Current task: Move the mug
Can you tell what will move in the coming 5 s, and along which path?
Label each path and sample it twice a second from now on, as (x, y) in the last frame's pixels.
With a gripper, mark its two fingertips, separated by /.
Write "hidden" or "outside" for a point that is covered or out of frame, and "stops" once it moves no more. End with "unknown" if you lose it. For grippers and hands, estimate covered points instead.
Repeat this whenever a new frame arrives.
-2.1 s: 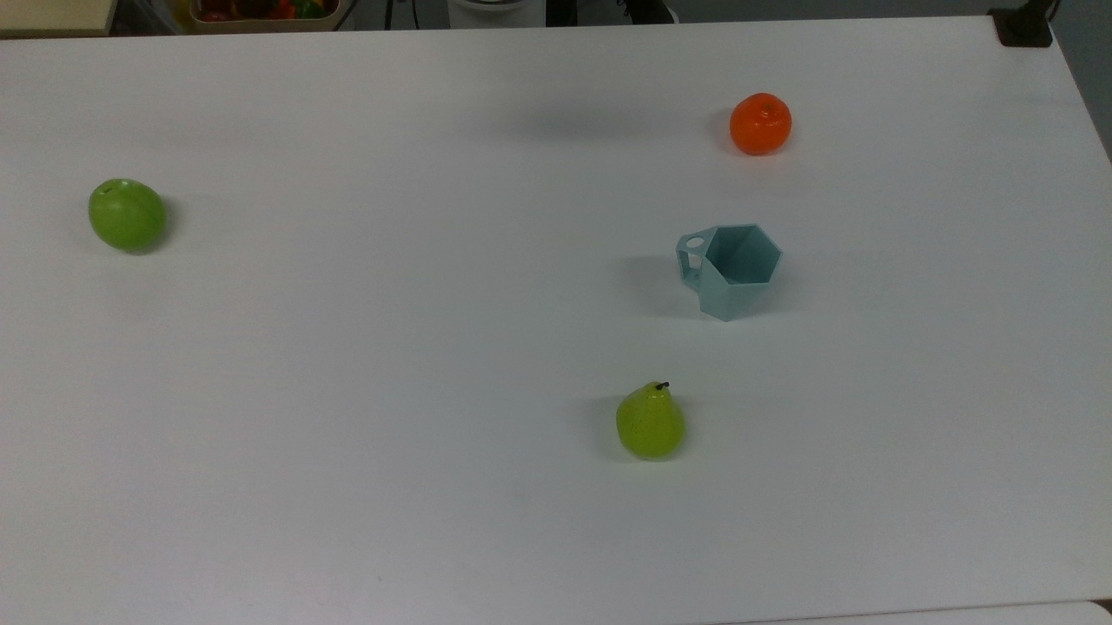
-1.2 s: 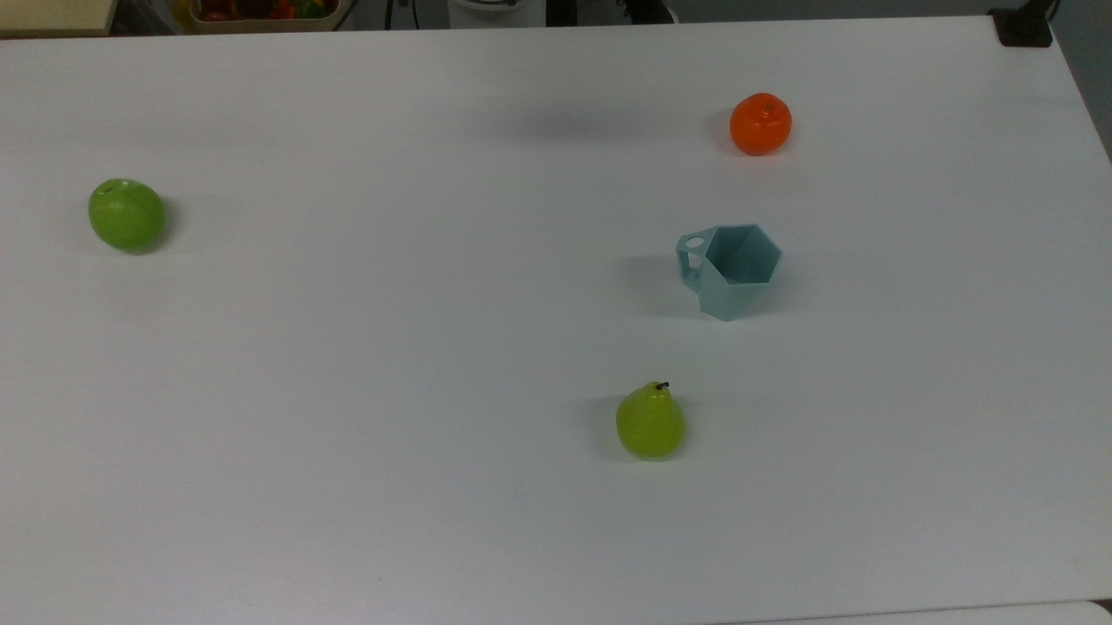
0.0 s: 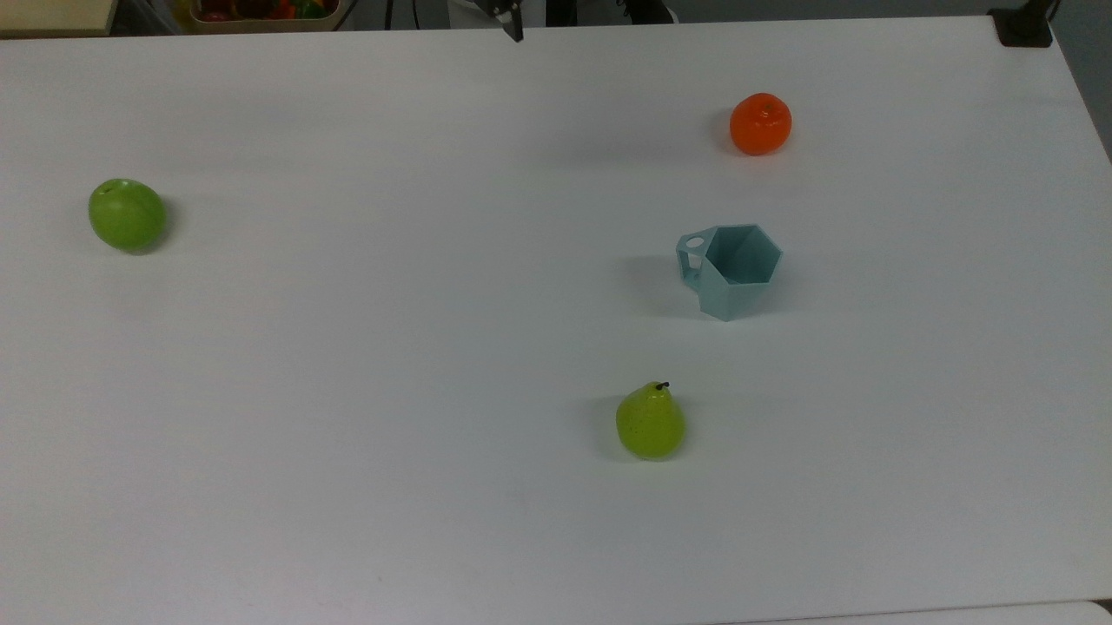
gripper: (520, 40)/outside (579, 82)/(627, 45) (602, 149)/(639, 112) (635, 204)/(668, 169) (671, 245)/(699, 210) (681, 263)/(700, 240) (681, 267)/(699, 247) (675, 272)/(693, 251) (678, 269)/(689, 257) (679, 270)/(691, 258) (682, 256)/(696, 244)

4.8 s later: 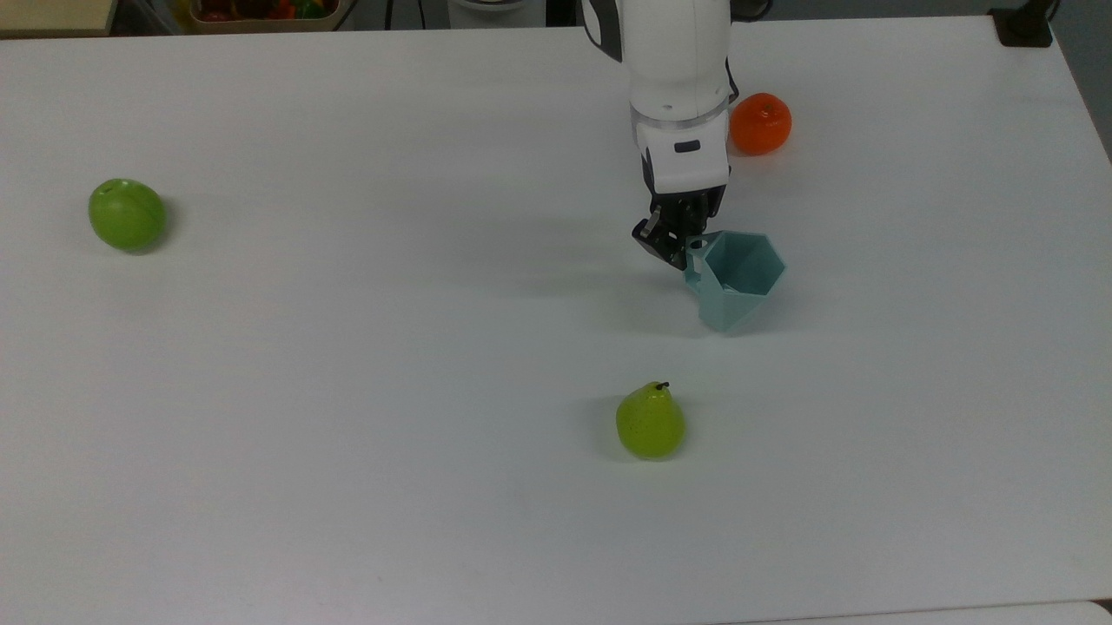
light blue hexagonal mug: (735, 279) (726, 227) (645, 163) (543, 121) (443, 124) (404, 157) (397, 189) (397, 199) stops
gripper: (680, 269)/(693, 256) (671, 215)/(687, 203) (600, 131)/(620, 121) (500, 76)/(522, 68) (396, 82)/(417, 77) (383, 125)/(402, 122) (376, 161)/(395, 158) (375, 164)/(396, 162) (361, 147)/(426, 138) (382, 83)/(462, 81) (408, 18)/(501, 24)

